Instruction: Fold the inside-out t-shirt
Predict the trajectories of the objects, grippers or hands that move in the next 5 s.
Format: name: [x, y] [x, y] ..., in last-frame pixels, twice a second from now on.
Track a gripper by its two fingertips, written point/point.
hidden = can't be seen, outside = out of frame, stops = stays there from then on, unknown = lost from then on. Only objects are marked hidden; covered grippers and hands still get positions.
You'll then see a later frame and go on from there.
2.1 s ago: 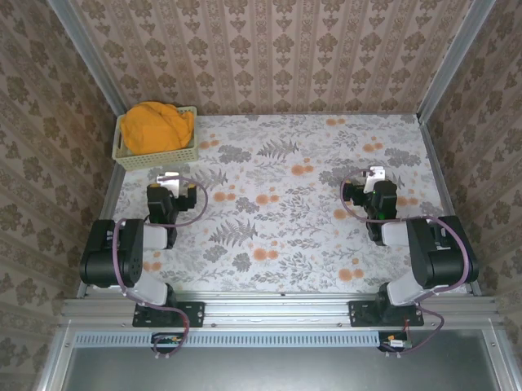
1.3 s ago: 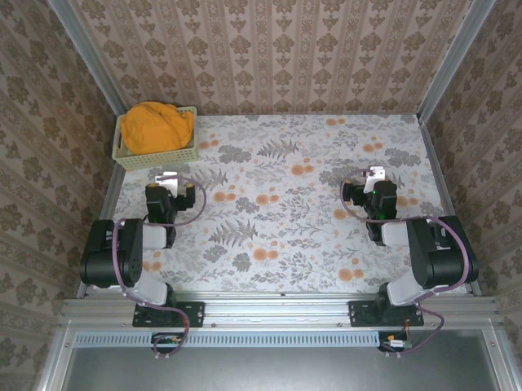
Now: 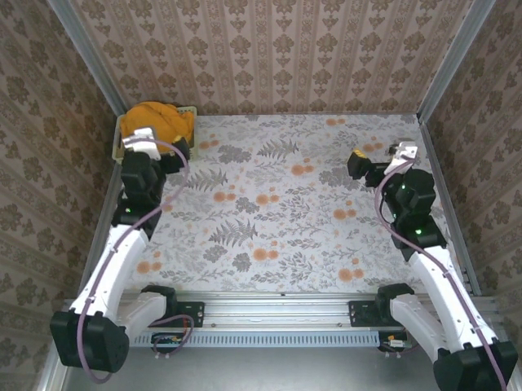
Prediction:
orange t-shirt: [156, 128] [156, 128] [156, 128] [156, 128] [151, 80] [231, 88] [263, 186] [266, 218] [265, 218] [267, 214] [270, 210]
robot's left gripper: [144, 144]/[177, 138] [130, 146]/[156, 130] [146, 132]/[169, 119] [162, 134]/[167, 132] [143, 84]/[144, 83] [207, 81]/[208, 81] [254, 183]/[261, 183] [217, 200]/[239, 194] [242, 199]/[254, 197] [245, 195]/[245, 195] [193, 178]/[193, 177]
robot's right gripper: [356, 150]/[389, 149] [352, 162]/[380, 169] [347, 165]/[373, 173] [345, 166]/[371, 174] [352, 166]/[380, 174] [357, 179]/[384, 189] [332, 203]/[357, 211] [292, 218]/[319, 221] [282, 225]/[299, 226] [290, 222]/[291, 222] [336, 187]/[337, 187]

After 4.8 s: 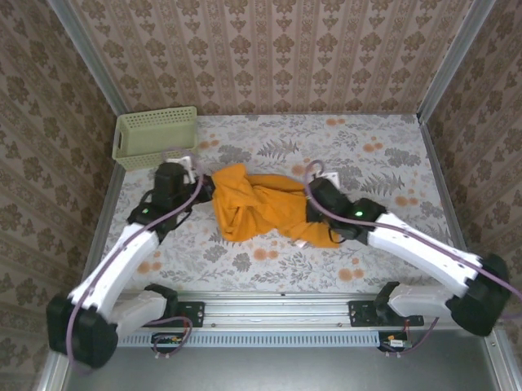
orange t-shirt: [270, 207] [271, 214] [284, 198] [309, 160] [292, 182] [313, 175] [349, 163] [332, 158] [302, 176] [302, 195] [299, 197]
robot's left gripper: [213, 181]/[213, 181] [192, 195]/[192, 194] [193, 174]/[193, 174] [206, 67]/[206, 66] [206, 149]/[207, 148] [211, 100]/[211, 100] [290, 64]/[290, 64] [270, 54]/[271, 54] [219, 142]/[219, 142] [216, 193]/[216, 193] [215, 194]/[215, 194]
robot's right gripper: [316, 202]/[317, 202] [337, 194]/[338, 194] [359, 186]/[360, 186] [410, 148]/[410, 148] [346, 223]/[347, 224] [376, 179]/[377, 179] [442, 168]/[442, 169] [421, 163]/[422, 164] [290, 226]/[297, 225] [318, 158]/[337, 162] [296, 146]/[316, 147]

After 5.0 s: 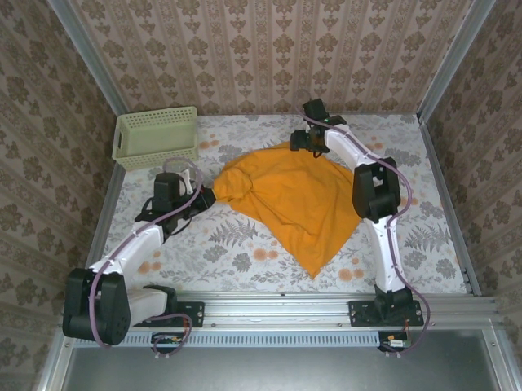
orange t-shirt: [299, 197] [299, 198] [298, 173] [287, 219] [285, 221] [287, 220] [291, 203] [283, 224] [280, 245] stops
robot's left gripper: [215, 195]/[215, 194] [214, 188]/[215, 187] [205, 149]/[205, 149] [210, 208]/[210, 208] [208, 208]/[208, 208] [208, 209]/[208, 209] [197, 180]/[198, 180] [199, 193]/[199, 193] [199, 211]/[200, 211] stops
robot's right gripper: [296, 146]/[316, 147] [301, 155]/[301, 155] [327, 147]/[328, 147] [295, 226]/[310, 223] [309, 203]/[322, 203] [278, 225]/[283, 224] [333, 166]/[334, 165] [332, 220]/[335, 219] [323, 204]/[339, 205] [319, 226]/[332, 225] [323, 229]/[335, 229]

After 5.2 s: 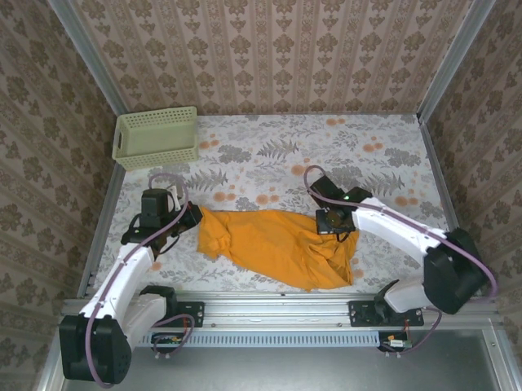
orange t-shirt: [280, 245] [294, 213] [297, 163] [303, 185] [295, 200] stops
robot's left gripper: [200, 211]/[200, 211] [193, 177]/[193, 176] [162, 126]/[163, 126] [153, 107]/[154, 107] [204, 113]/[204, 113] [207, 122]/[221, 118] [221, 158]/[241, 155] [221, 227]/[243, 227] [214, 231]/[238, 229] stops
robot's right gripper: [330, 226]/[331, 226] [360, 171]/[361, 171] [460, 133]/[461, 133] [463, 92]/[464, 92] [376, 104]/[377, 104] [341, 113]/[358, 115] [310, 171]/[332, 168] [299, 261]/[320, 254] [302, 280]/[320, 276] [306, 282]/[315, 281] [311, 279]/[312, 278]

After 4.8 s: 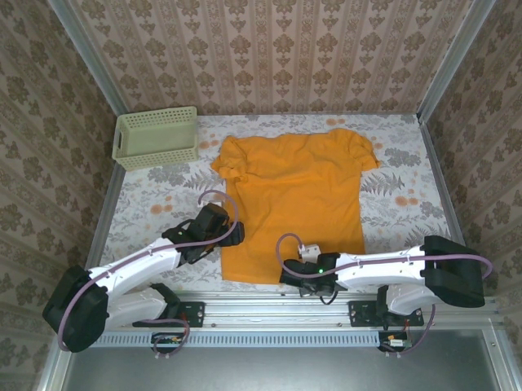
orange t-shirt: [294, 205] [294, 203] [294, 200] [294, 200] [294, 199] [295, 198] [295, 196] [296, 194] [301, 195] [306, 195] [303, 187]
robot's left gripper: [213, 231]/[238, 229] [231, 228]/[257, 235] [272, 235]/[293, 255] [289, 236]/[305, 254] [302, 230]/[302, 230] [300, 217]/[301, 217] [301, 210]/[301, 211] [299, 208]/[300, 208] [303, 189]/[304, 190] [314, 176]/[314, 176] [317, 165]/[317, 165]
robot's right gripper: [310, 281]/[312, 281] [313, 266]/[314, 266] [316, 247]/[316, 247] [314, 242]/[315, 242] [314, 238]/[320, 238] [289, 264]/[301, 258] [280, 260]/[292, 251] [281, 243]/[294, 235] [286, 205]/[304, 201] [285, 180]/[309, 182] [281, 180]/[303, 181]

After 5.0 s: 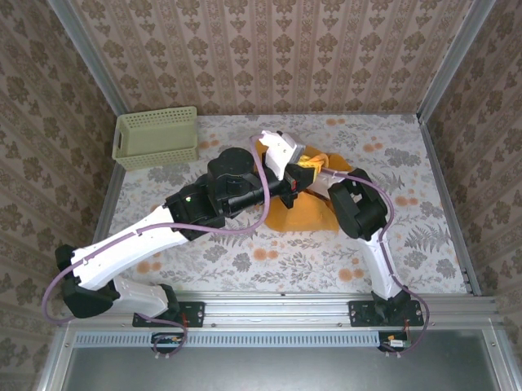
orange t-shirt: [303, 187] [298, 191] [286, 201] [282, 209] [278, 212] [275, 214] [282, 221] [282, 222] [279, 217] [277, 213] [276, 209]
robot's left gripper: [317, 165]/[318, 165] [276, 139]/[276, 139] [229, 129]/[230, 129] [222, 139]/[222, 139] [209, 154]/[210, 154] [206, 167]/[206, 167] [232, 188]/[251, 190] [268, 198]/[284, 207] [267, 186]/[267, 186] [247, 176]/[248, 176] [245, 178]/[246, 178]
robot's right gripper: [281, 180]/[303, 181] [296, 190]/[297, 190] [288, 207]/[289, 207] [289, 209]/[290, 209] [290, 211]/[291, 211] [291, 210]/[291, 210] [290, 215]/[290, 214] [289, 215]/[289, 214] [291, 214]/[298, 214] [288, 216]/[304, 216] [281, 203]/[300, 204]

